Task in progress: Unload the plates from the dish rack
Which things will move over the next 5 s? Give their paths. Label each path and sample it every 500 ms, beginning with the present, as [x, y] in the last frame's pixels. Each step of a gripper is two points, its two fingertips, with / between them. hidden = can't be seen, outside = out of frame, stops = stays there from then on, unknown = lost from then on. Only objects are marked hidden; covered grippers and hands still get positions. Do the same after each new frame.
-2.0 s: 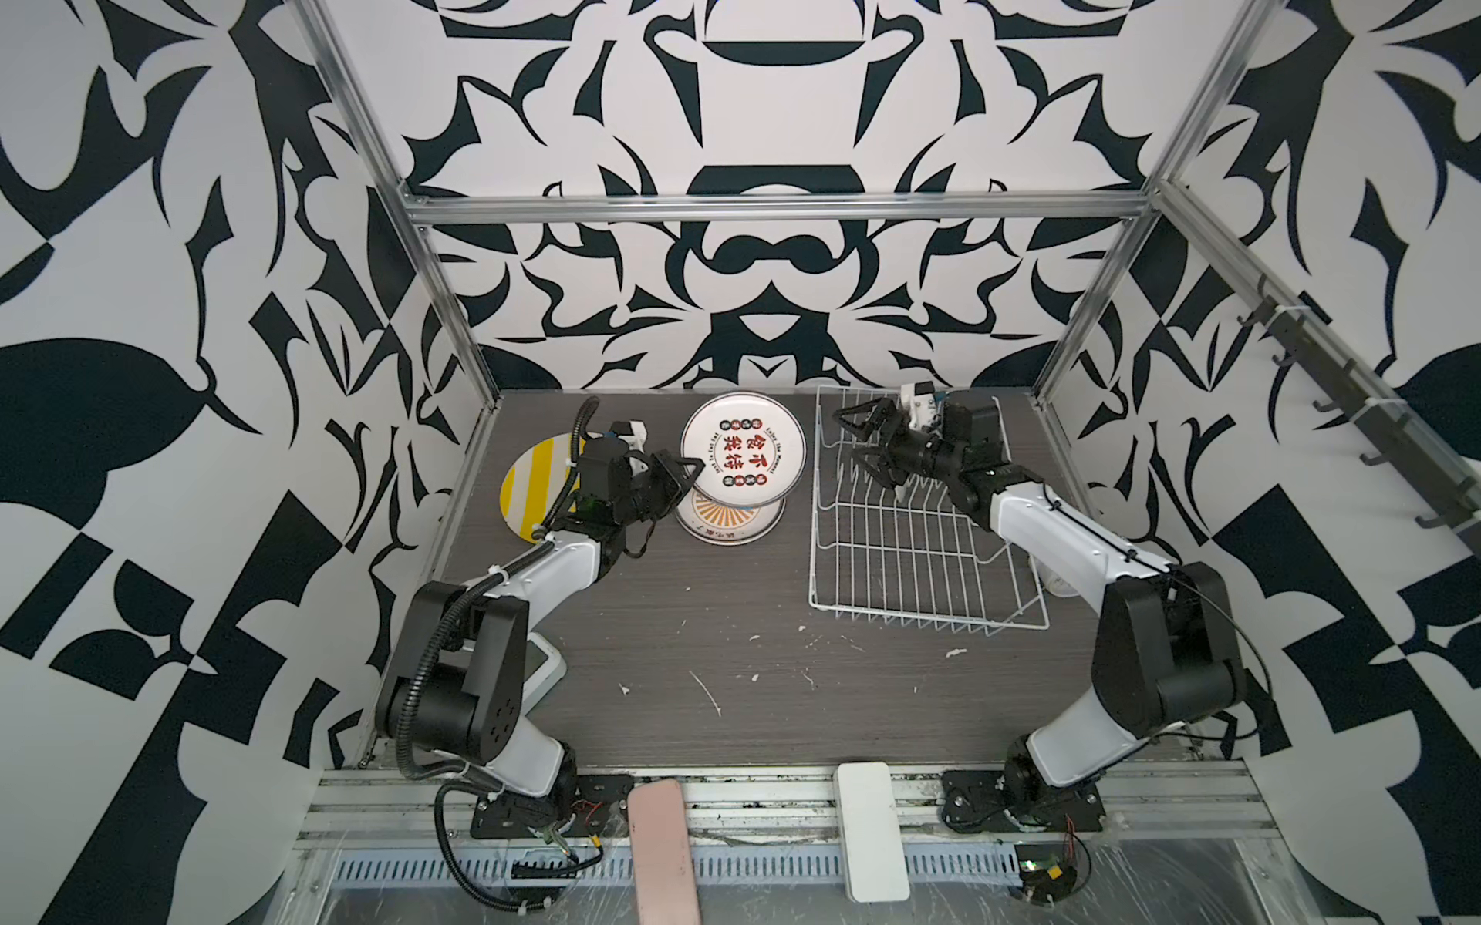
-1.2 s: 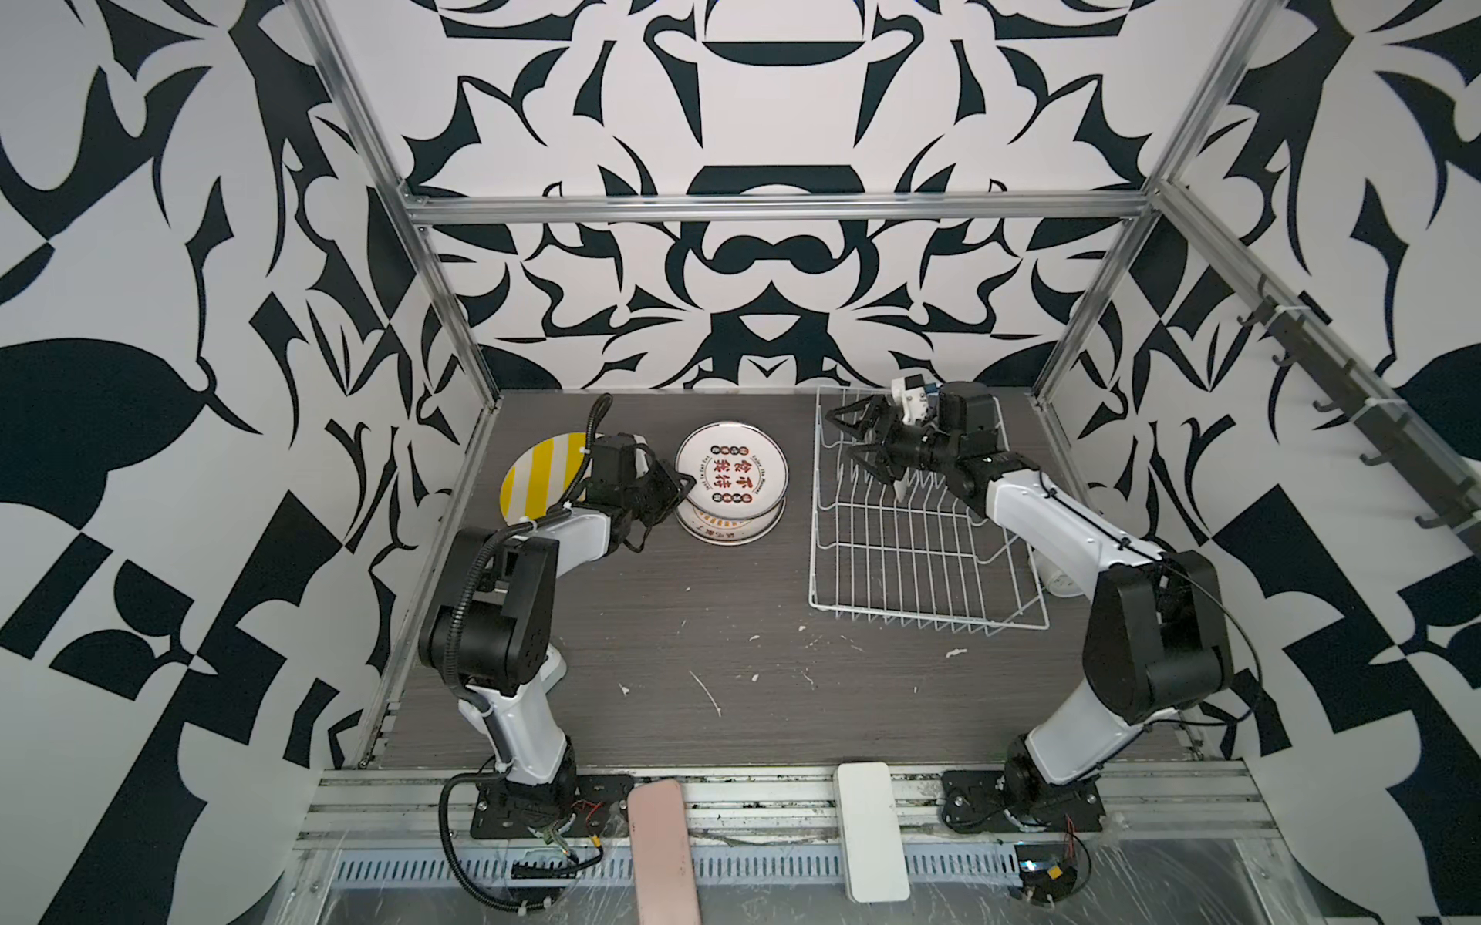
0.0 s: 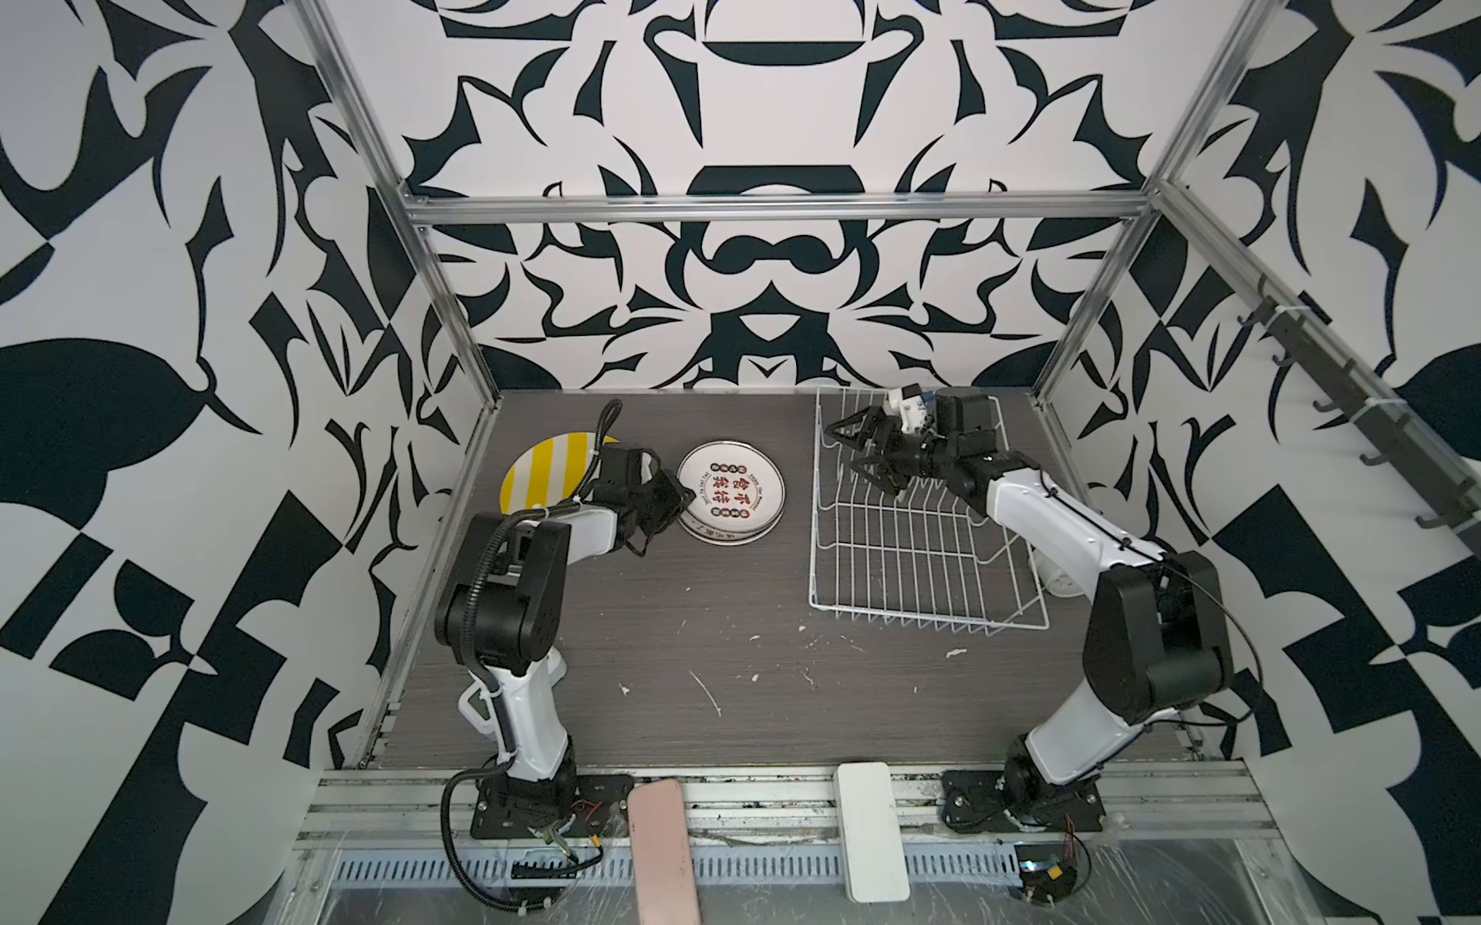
left gripper: [697, 490]/[692, 497] [697, 490]/[692, 497] [697, 490]/[692, 497] [699, 490]/[694, 497] [703, 486]/[694, 497] [701, 481]/[692, 495] [701, 483]/[690, 497] [698, 470]/[697, 490] [695, 454]/[706, 481] stops

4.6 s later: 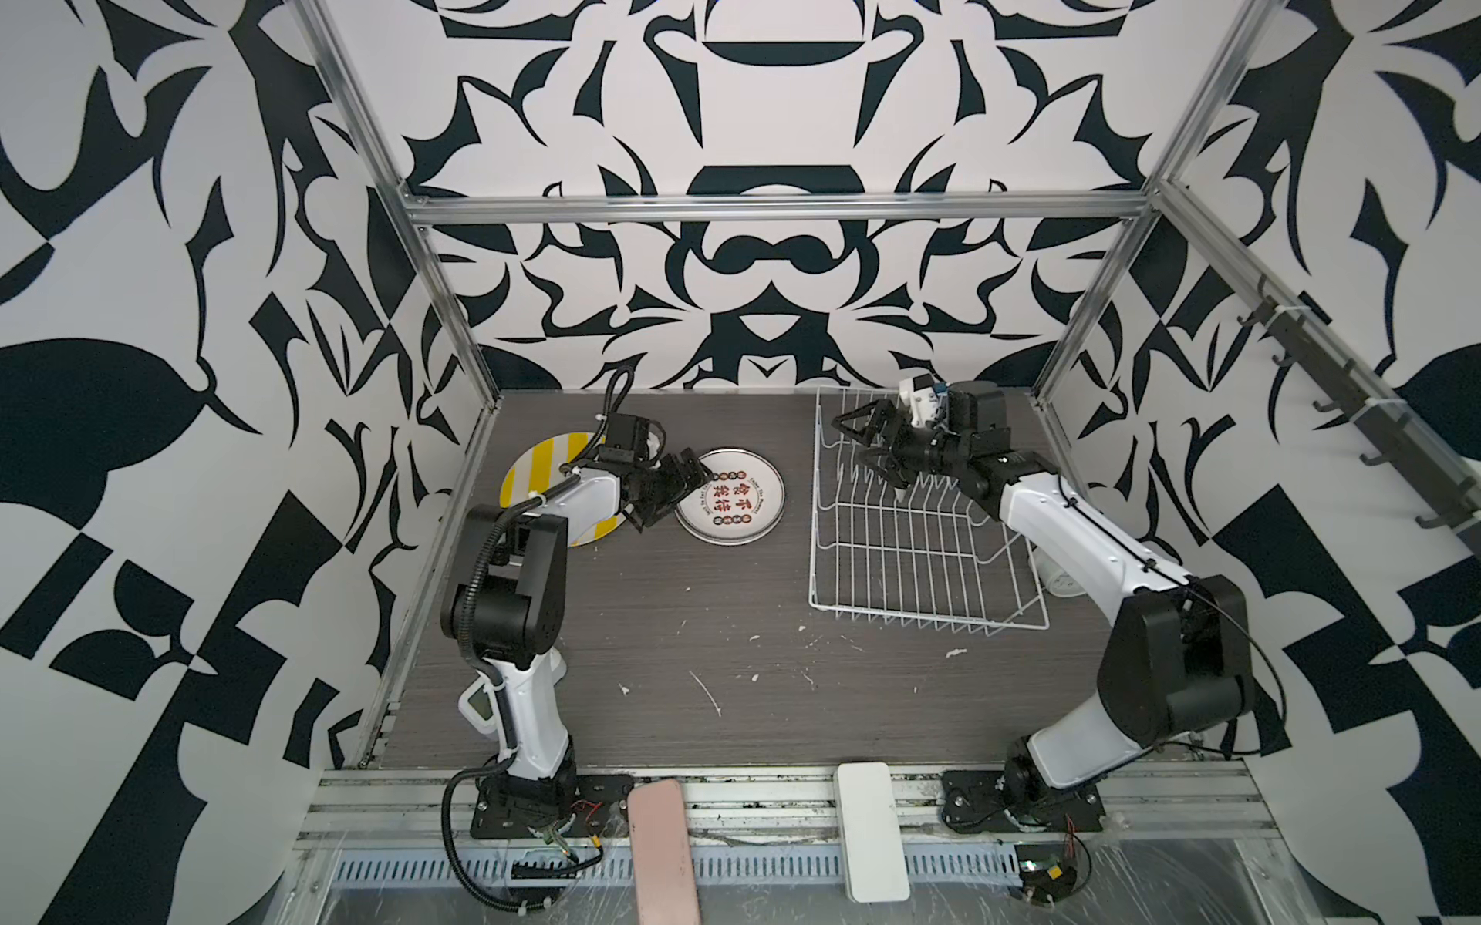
right gripper: [833, 421]/[859, 458] [847, 425]/[875, 458] [861, 437]/[889, 458] [856, 439]/[886, 449] [868, 442]/[893, 446] [875, 442]/[898, 446] [879, 442]/[903, 446] stops

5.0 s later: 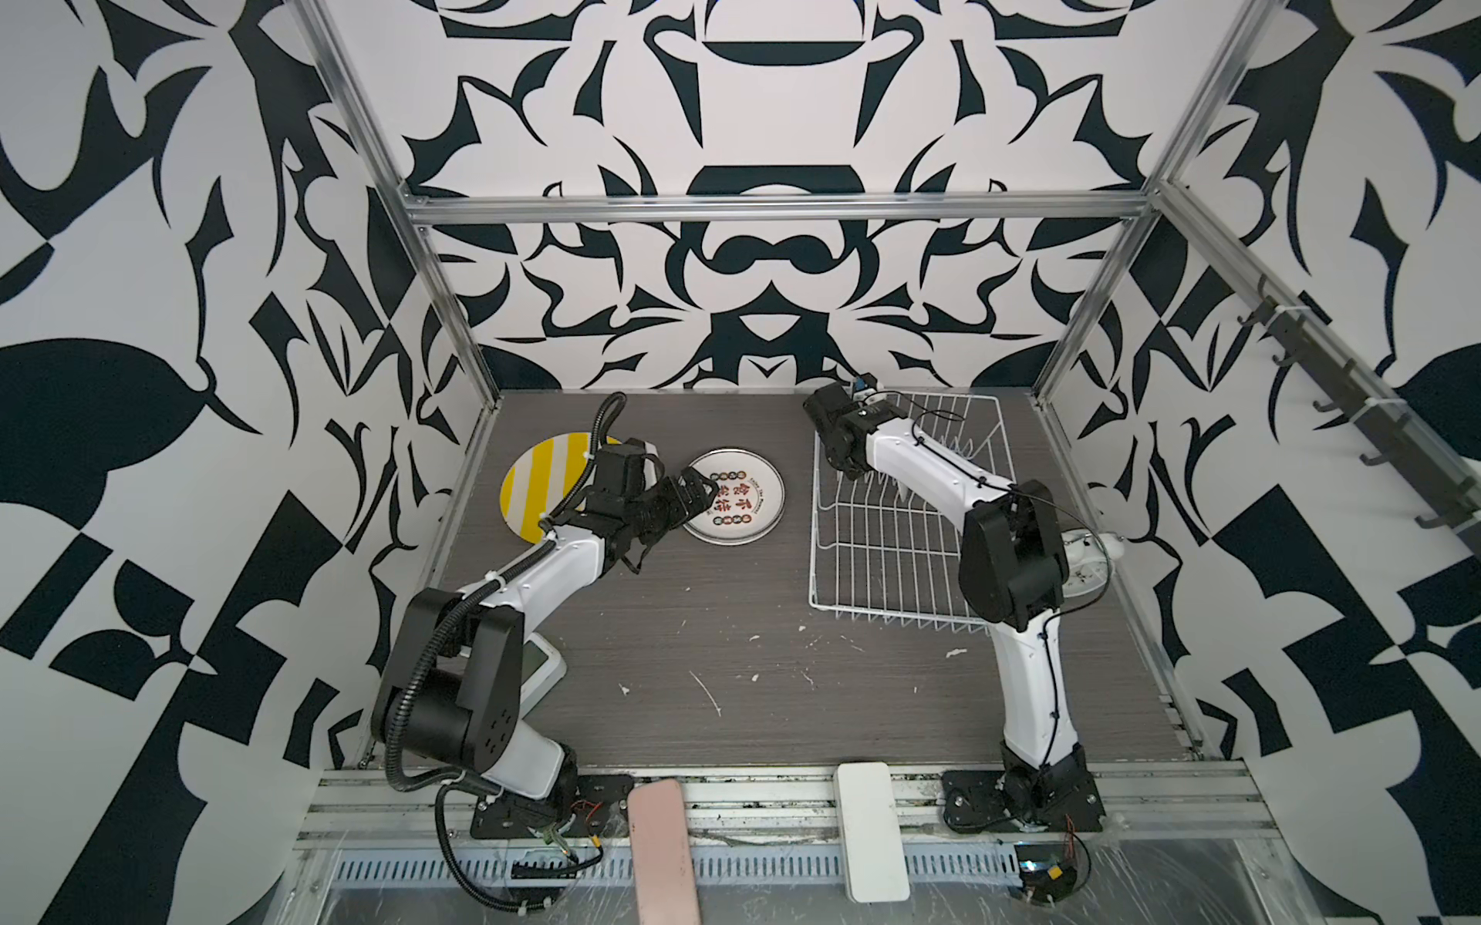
white plate with green rim: [900, 456] [898, 451] [896, 449] [893, 434] [890, 412] [890, 391] [883, 383] [851, 398] [805, 432] [765, 461] [754, 467]
right gripper: [889, 442]/[898, 444] [886, 439]/[896, 442] [884, 439]/[893, 442] [881, 428]/[890, 431] [879, 418]/[889, 420] [881, 409]/[890, 412] [878, 413]/[887, 416] [866, 423]/[872, 431] [834, 442]/[840, 451] [796, 460]/[803, 468] [784, 465]/[791, 472]

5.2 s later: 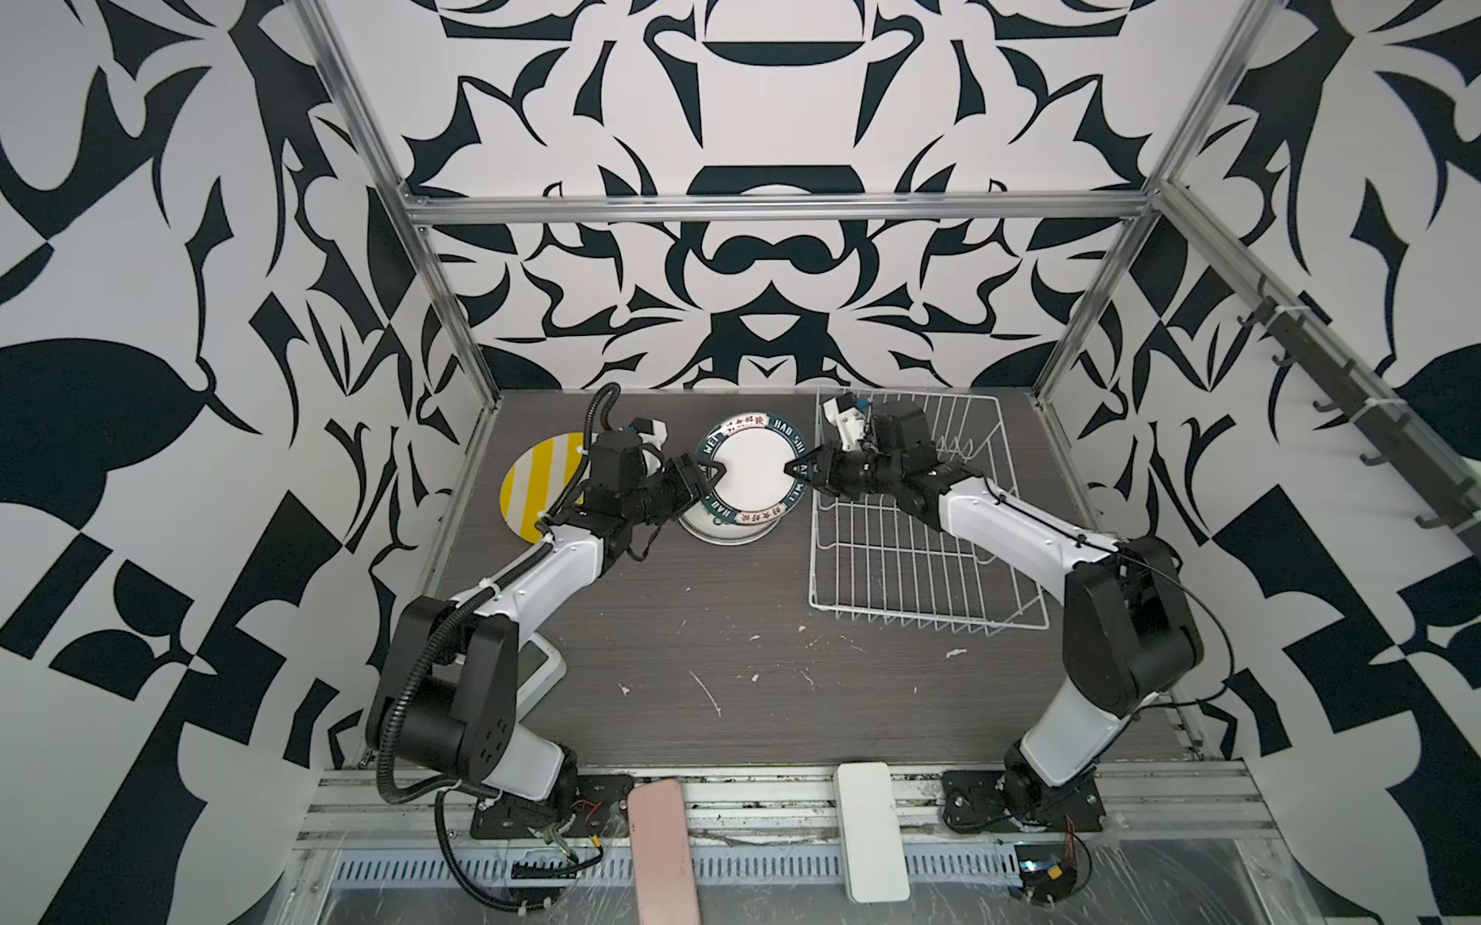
white plate with green rim: [754, 467] [754, 466] [754, 465] [757, 465] [754, 472] [745, 475] [736, 479] [732, 484] stops
left gripper: [724, 467]/[717, 476] [713, 469]/[710, 478] [706, 469]/[706, 479] [710, 472]/[708, 481] [710, 476]/[706, 486] [703, 480]/[698, 489] [697, 483]/[690, 493] stops
right gripper: [784, 465]/[791, 472] [786, 463]/[793, 470] [787, 462]/[794, 469] [782, 460]/[796, 474] [778, 458]/[803, 481] [779, 452]/[806, 479] [780, 446]/[810, 476] [784, 448]/[814, 476] [788, 448]/[818, 476] stops

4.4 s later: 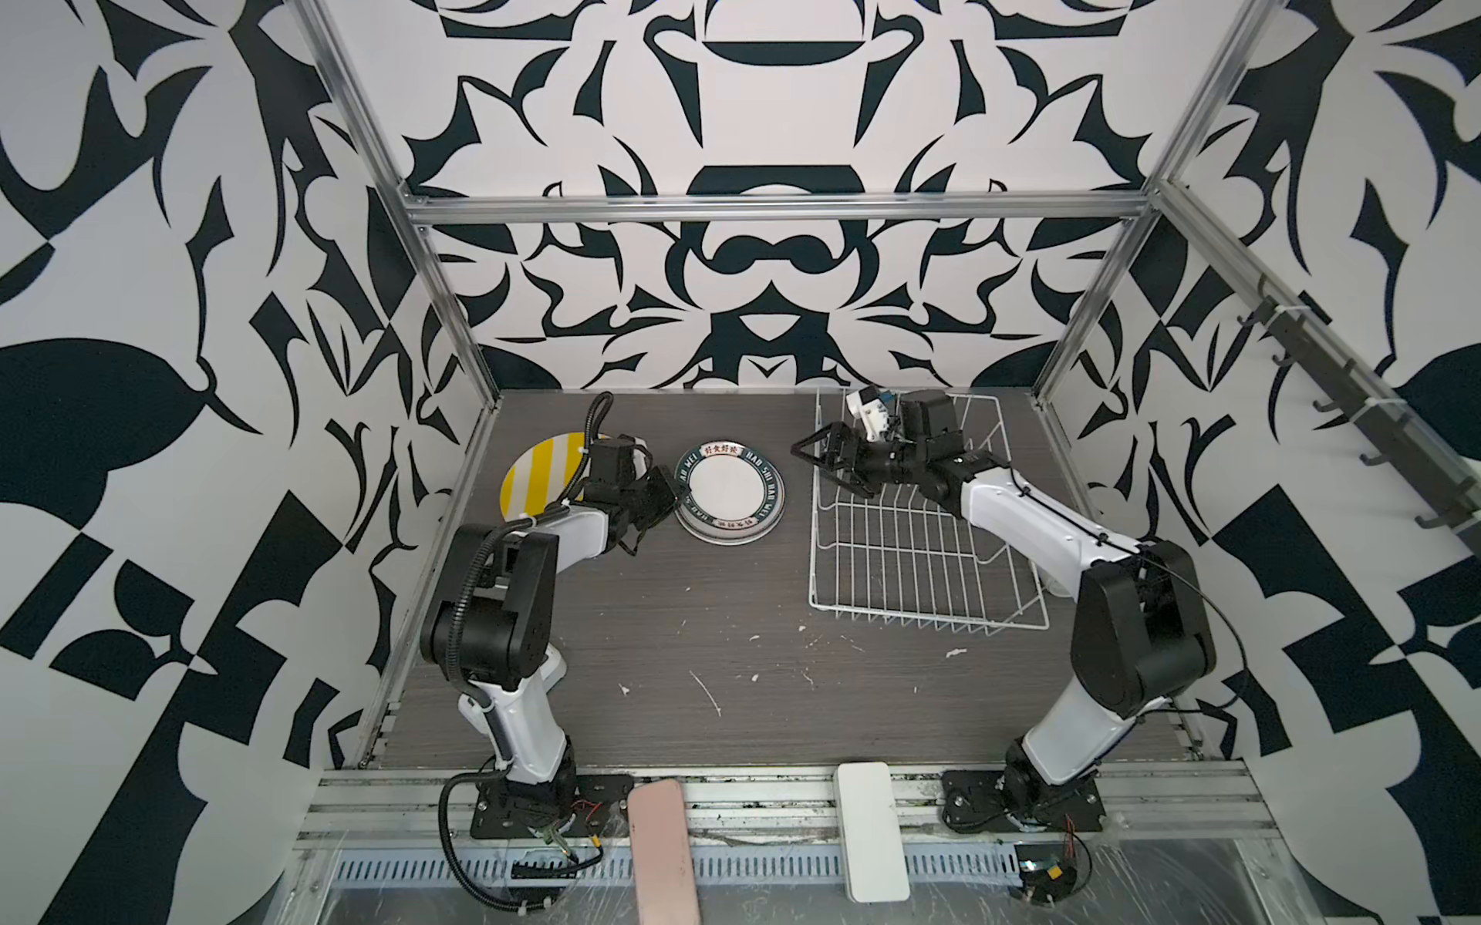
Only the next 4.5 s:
left gripper: [685, 493]/[683, 499] [690, 488]/[686, 498] [696, 484]/[690, 496] [693, 471]/[692, 489] [677, 447]/[692, 475] [660, 450]/[677, 484] [642, 471]/[653, 510] [626, 488]/[633, 530] [623, 510]/[633, 539] [625, 539]/[634, 553]
right gripper: [791, 446]/[822, 474] [795, 444]/[825, 472] [799, 441]/[829, 471] [809, 443]/[837, 473] [829, 454]/[854, 480] [861, 478]/[879, 504] [899, 512]/[909, 537] [929, 539]/[933, 563] stops

